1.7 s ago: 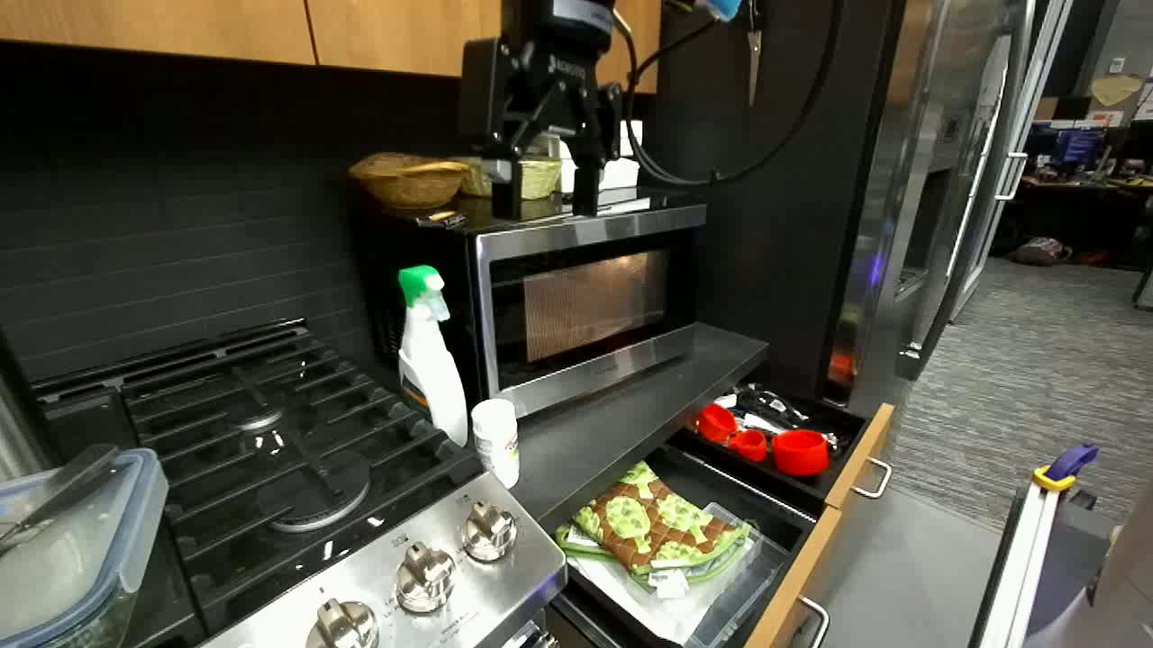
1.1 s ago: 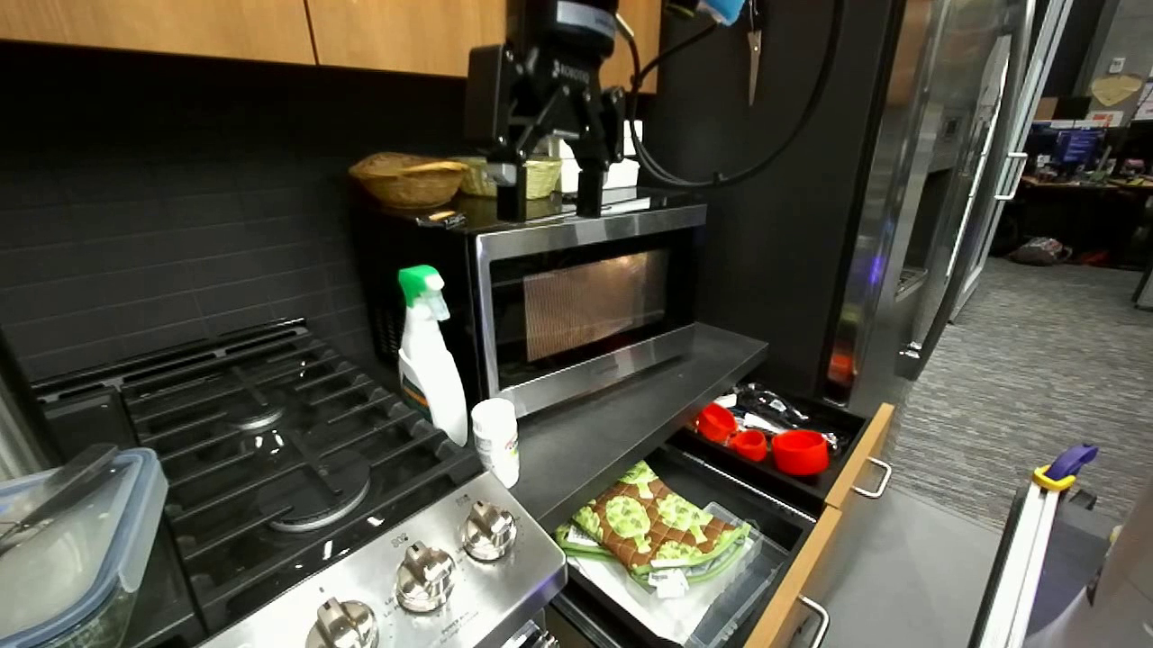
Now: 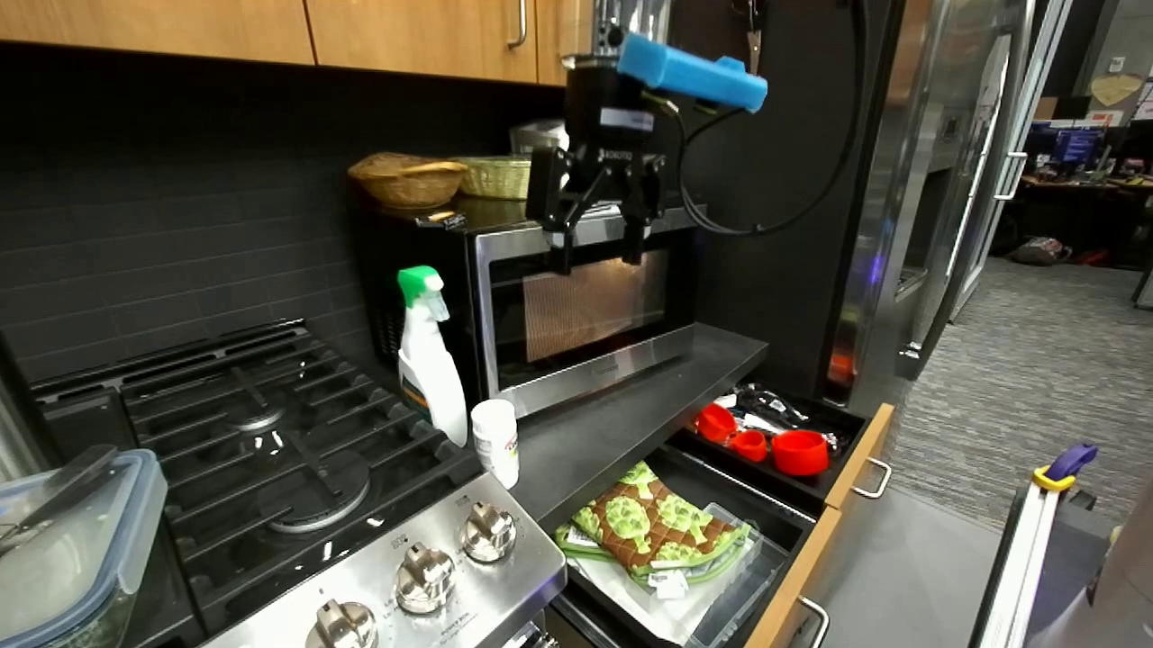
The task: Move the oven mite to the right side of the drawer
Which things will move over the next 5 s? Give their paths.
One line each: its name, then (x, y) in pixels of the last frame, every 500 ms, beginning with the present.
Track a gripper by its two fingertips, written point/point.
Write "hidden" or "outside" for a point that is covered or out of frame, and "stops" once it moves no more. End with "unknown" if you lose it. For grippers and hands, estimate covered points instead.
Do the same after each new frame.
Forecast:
gripper: (628, 263)/(564, 272) (650, 305)/(587, 318) (675, 336)/(613, 349) (687, 352)/(626, 362) (707, 388)/(645, 399) (696, 397)/(633, 406) (678, 385)/(615, 389) (674, 392)/(608, 394) (691, 415)/(623, 417) stops

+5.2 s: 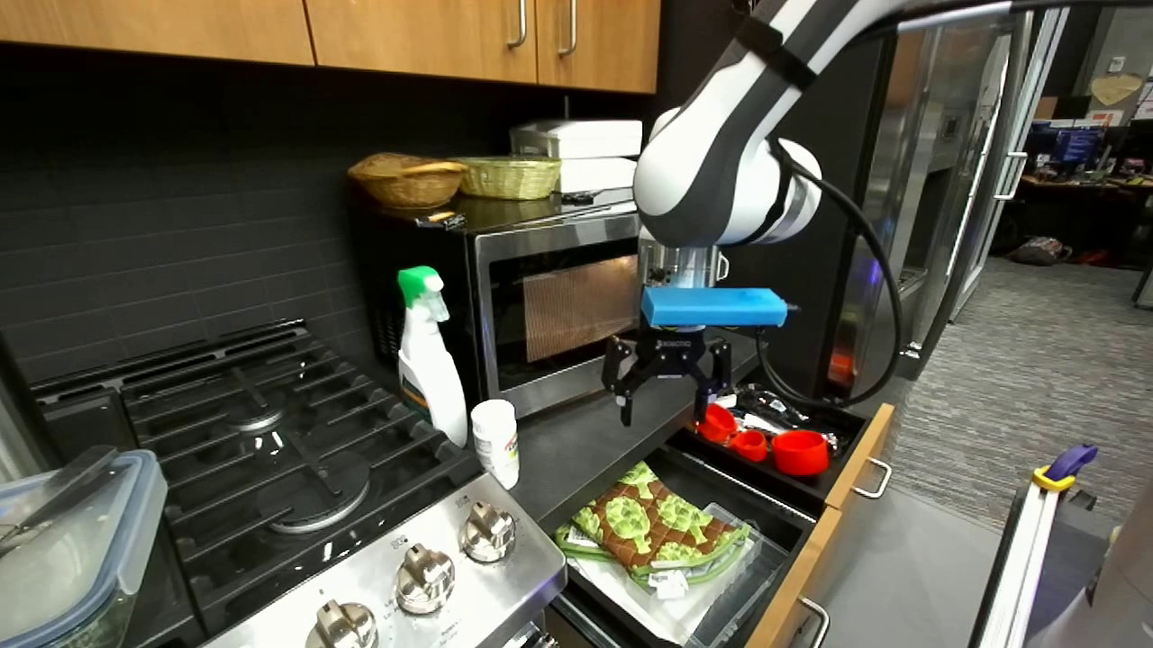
gripper: (696, 420)/(629, 422) (719, 435)/(653, 438) (738, 455)/(672, 459) (758, 469)/(693, 474) (762, 488)/(699, 497) (764, 509)/(705, 522) (743, 515)/(687, 526) (738, 517)/(684, 528) (734, 518)/(682, 527) (734, 525)/(683, 533) (725, 538)/(680, 545)

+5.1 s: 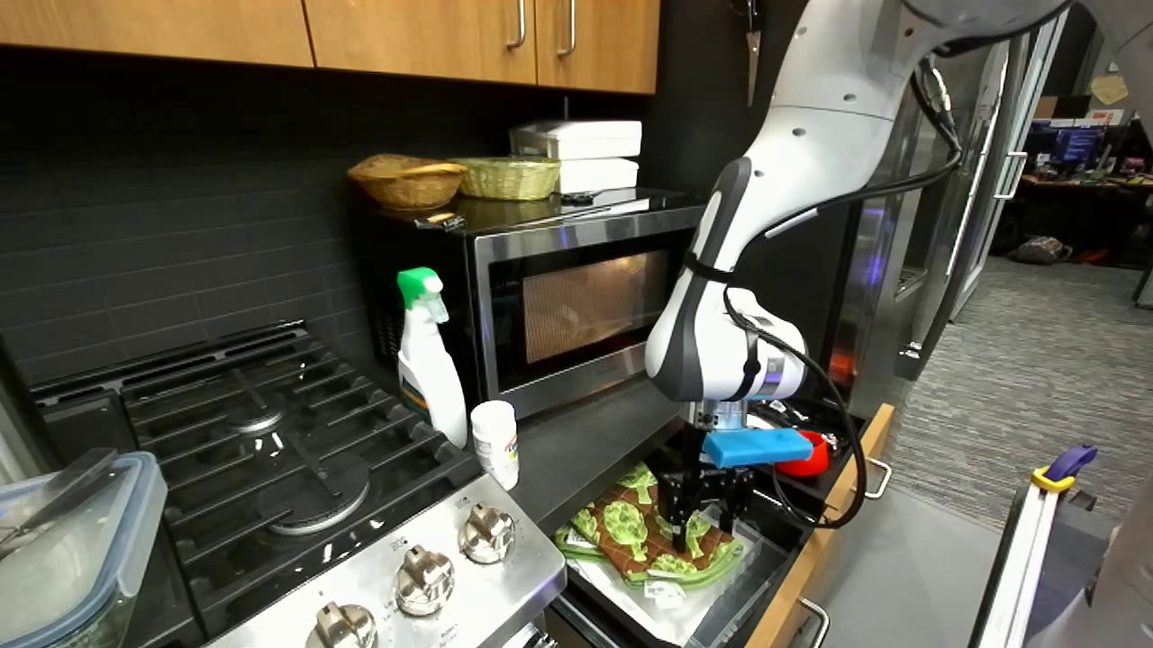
green and brown oven mitt: (654, 531) (652, 531) (645, 531) (639, 533) (639, 531) (645, 522) (656, 512) (668, 500) (679, 488) (692, 470) (704, 451)
gripper: (724, 540)/(681, 547) (717, 545)/(694, 548) (703, 540)/(693, 541) (693, 539)/(685, 541) (689, 533)/(681, 534) (696, 513)/(688, 514) (709, 497)/(699, 498) (714, 478)/(704, 480) (726, 454)/(716, 456) (727, 432)/(717, 433) (732, 409)/(722, 410)

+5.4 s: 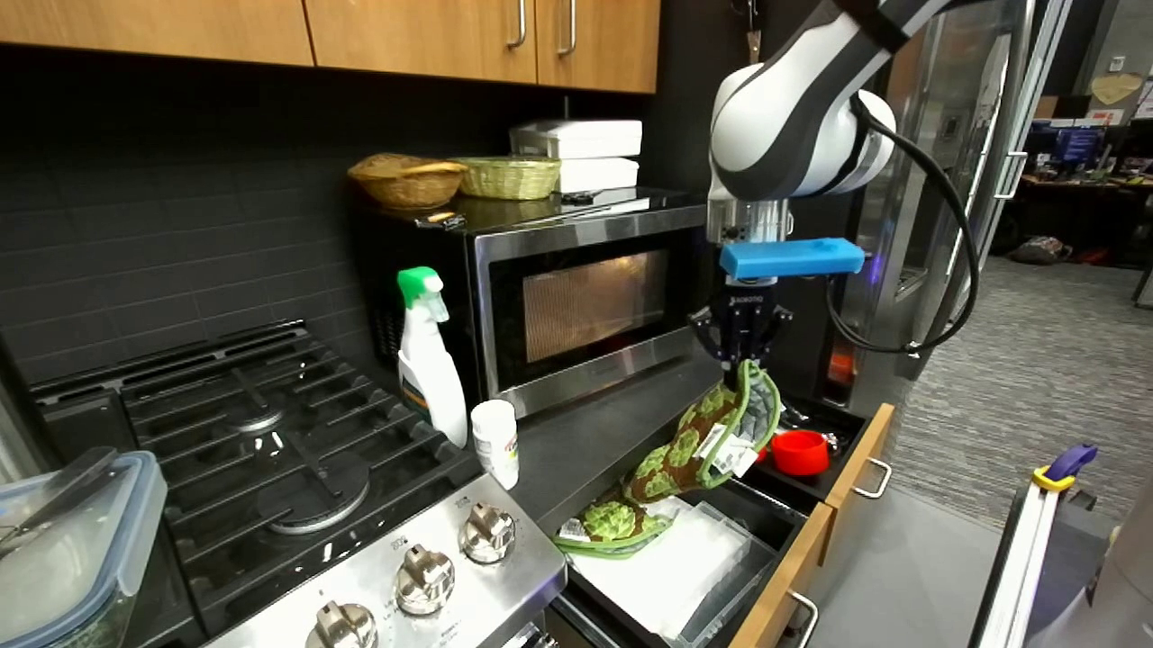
green and brown oven mitt: (713, 436) (722, 418) (727, 405) (734, 394) (746, 375) (754, 363) (760, 354) (762, 346) stops
gripper: (742, 386)/(732, 387) (748, 364)/(738, 364) (751, 351)/(741, 351) (758, 338)/(748, 338) (771, 324)/(760, 324) (776, 314)/(766, 313) (782, 309)/(772, 308) (785, 301)/(776, 300) stops

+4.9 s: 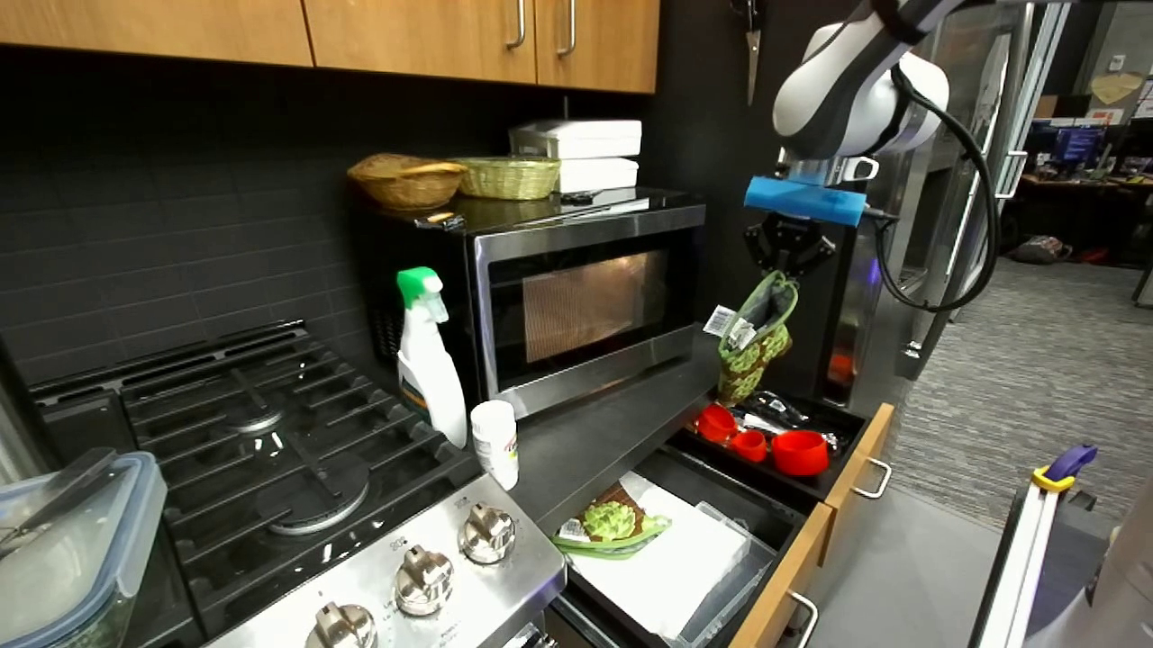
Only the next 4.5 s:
green and brown oven mitt: (757, 338) (759, 344) (762, 351) (765, 365) (768, 379) (773, 407) (778, 445) stops
gripper: (779, 294)/(770, 292) (781, 302)/(773, 299) (788, 315)/(780, 312) (800, 341)/(791, 339) (810, 360)/(801, 358) (816, 369)/(806, 366) (831, 370)/(792, 360) (826, 370)/(767, 355) (801, 377)/(737, 364) (791, 388)/(720, 381)

